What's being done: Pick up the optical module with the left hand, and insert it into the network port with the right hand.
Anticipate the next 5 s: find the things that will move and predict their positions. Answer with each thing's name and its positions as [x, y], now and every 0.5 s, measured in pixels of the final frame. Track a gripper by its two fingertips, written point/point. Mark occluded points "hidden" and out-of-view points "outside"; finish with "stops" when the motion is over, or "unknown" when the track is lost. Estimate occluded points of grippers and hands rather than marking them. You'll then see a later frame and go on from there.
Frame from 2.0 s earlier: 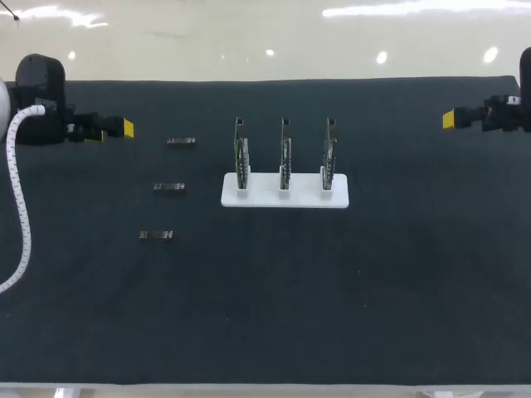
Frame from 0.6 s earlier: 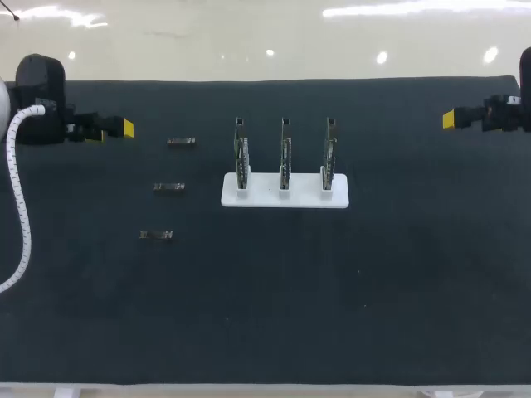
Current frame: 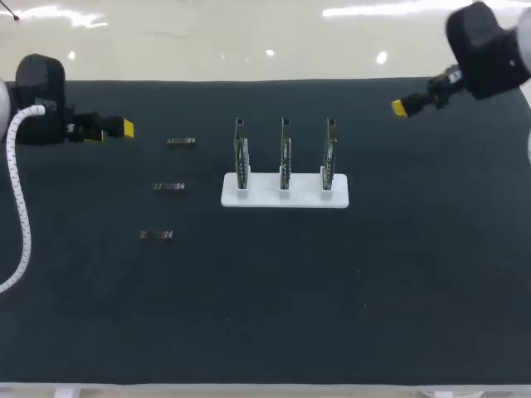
robot's left gripper: [96, 136]/[135, 131] [96, 136]/[135, 131] [96, 136]/[135, 131] [111, 141]/[145, 147] [114, 153]/[133, 181] [138, 180]/[142, 222] [145, 194]/[139, 237] [144, 200]/[136, 242] [143, 206]/[135, 246] [148, 209]/[141, 249] [148, 213]/[141, 253]
robot's right gripper: [401, 109]/[434, 88] [377, 103]/[399, 75] [376, 108]/[392, 82] stops

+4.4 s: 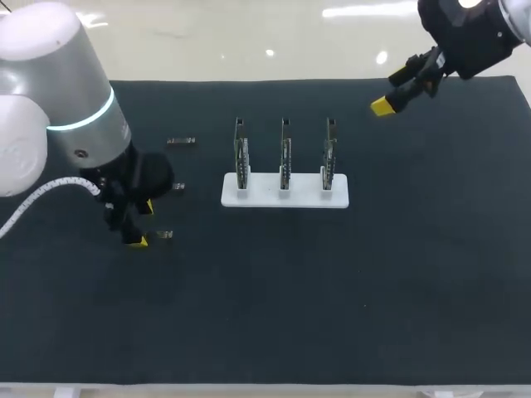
small metal optical module: [156, 235] [157, 234] [158, 233] [159, 223] [159, 178] [144, 113] [129, 89] [130, 88] [187, 73] [232, 72] [241, 75]
robot's left gripper: [148, 209]/[140, 249] [148, 212]/[140, 252] [148, 218]/[142, 253] [151, 221]/[149, 238] [149, 177]/[148, 192] [138, 114]/[136, 129] [127, 94]/[125, 109] [129, 92]/[127, 108] [185, 74]/[185, 91] [230, 70]/[230, 87] [248, 77]/[249, 94]

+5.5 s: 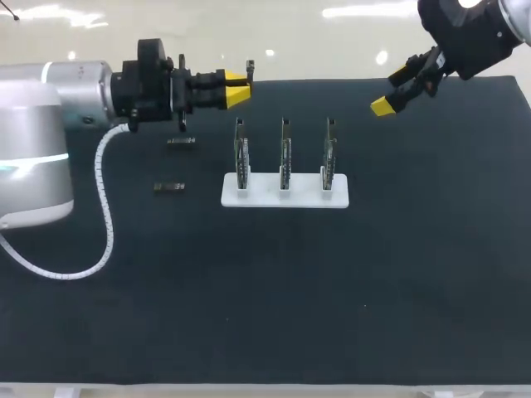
robot's left gripper: [247, 77]/[249, 94] [247, 77]/[249, 94] [247, 77]/[249, 94] [247, 77]/[249, 94] [247, 77]/[249, 94] [247, 77]/[249, 94] [247, 77]/[249, 94] [247, 77]/[249, 94] [247, 77]/[249, 95] [246, 66]/[250, 107] [233, 71]/[237, 112]
robot's right gripper: [376, 109]/[393, 83] [346, 97]/[356, 64] [299, 76]/[305, 41] [287, 72]/[296, 42] [269, 69]/[275, 33] [253, 82]/[262, 44] [245, 85]/[253, 51] [241, 75]/[246, 59] [239, 67]/[241, 61] stops

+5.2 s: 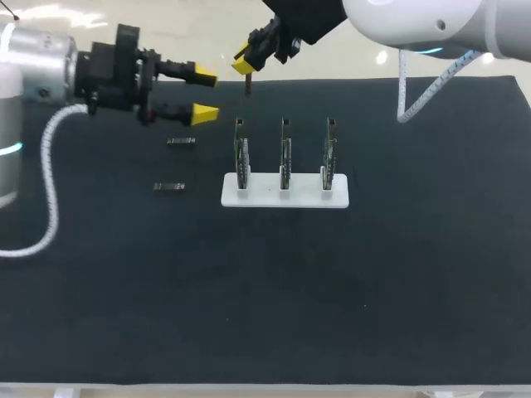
small metal optical module: [249, 78] [247, 78] [243, 80] [239, 83] [236, 92] [237, 97] [238, 98] [238, 97] [237, 97] [242, 96] [245, 97]
robot's left gripper: [217, 76]/[218, 116] [174, 69]/[167, 109] [153, 66]/[142, 103] stops
robot's right gripper: [238, 67]/[240, 61] [238, 68]/[239, 63] [231, 70]/[233, 65] [229, 72]/[230, 67] [225, 84]/[226, 79] [228, 91]/[229, 86] [230, 91]/[232, 86] [229, 89]/[230, 84] [228, 89]/[230, 84] [233, 87]/[234, 83] [238, 86]/[240, 81]

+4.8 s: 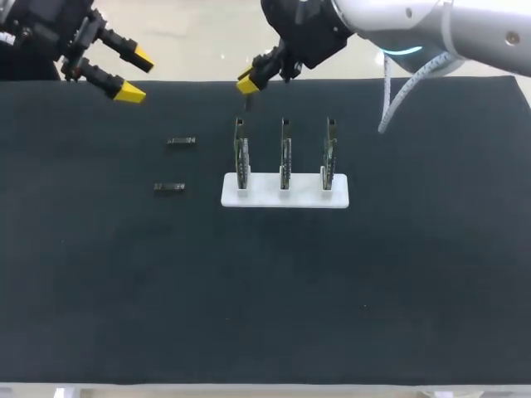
small metal optical module: [249, 95] [240, 100] [238, 103] [239, 106] [240, 106] [240, 107] [241, 111] [240, 121] [240, 126] stops
robot's right gripper: [241, 86]/[242, 82] [229, 91]/[231, 86] [230, 95]/[231, 90] [230, 96]/[232, 92] [232, 97]/[233, 92] [232, 96]/[233, 91] [233, 99]/[234, 94] [232, 100]/[234, 95] [229, 95]/[236, 74] [233, 96]/[233, 95] [235, 107]/[235, 107]

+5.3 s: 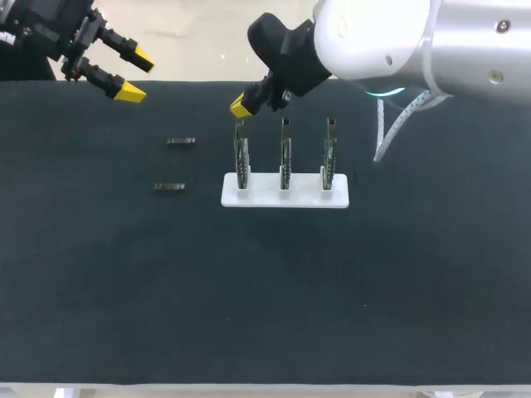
robot's left gripper: [152, 64]/[141, 101] [152, 64]/[141, 101] [152, 64]/[141, 101] [152, 64]/[141, 101] [152, 64]/[141, 101] [152, 64]/[141, 101] [152, 64]/[141, 101] [152, 64]/[141, 101] [132, 70]/[123, 107] [127, 103]/[117, 139] [142, 128]/[134, 162]
robot's right gripper: [235, 111]/[235, 110] [236, 116]/[236, 115] [234, 109]/[234, 108] [252, 79]/[252, 79] [310, 67]/[311, 67] [358, 63]/[358, 62] [363, 73]/[362, 55] [364, 81]/[361, 48] stops

